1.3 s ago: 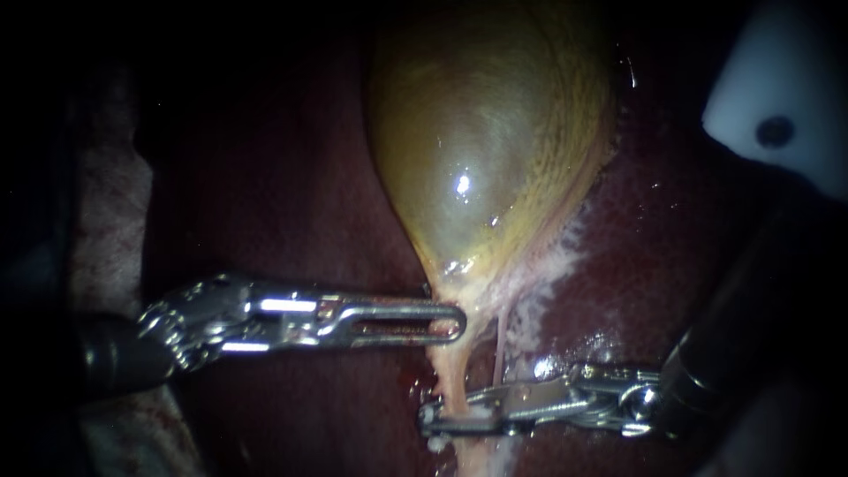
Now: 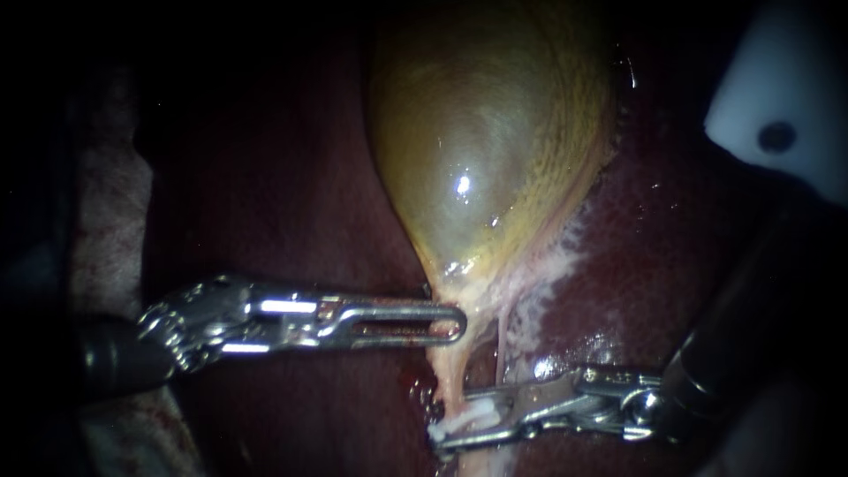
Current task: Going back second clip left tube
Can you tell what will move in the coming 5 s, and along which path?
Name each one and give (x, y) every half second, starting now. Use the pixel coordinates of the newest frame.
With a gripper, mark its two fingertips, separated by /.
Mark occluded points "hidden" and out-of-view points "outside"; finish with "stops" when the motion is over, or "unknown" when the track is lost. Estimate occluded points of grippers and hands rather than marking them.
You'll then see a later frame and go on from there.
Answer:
white surgical clip: (462, 416) (466, 415) (464, 414) (459, 412) (458, 412) (459, 411) (460, 410) (461, 409) (467, 408) (473, 406) (478, 404)
pale cystic duct tube: (453, 386) (454, 386) (455, 386) (456, 386) (456, 386) (456, 386) (457, 386) (457, 386) (466, 383) (476, 381) (485, 379)
left gripper: (465, 323)/(461, 317) (465, 323)/(461, 317) (465, 323)/(461, 317) (465, 323)/(461, 317) (465, 323)/(461, 317) (466, 324)/(462, 317) (467, 324)/(463, 318) (468, 325)/(464, 318) (480, 322)/(476, 316) (492, 319)/(488, 314) (505, 317)/(500, 311)
right gripper: (433, 404)/(436, 447) (440, 398)/(442, 449) (437, 395)/(440, 445) (442, 384)/(439, 434) (469, 362)/(457, 417) (500, 349)/(493, 409) (532, 336)/(530, 400) (563, 323)/(566, 391) stops

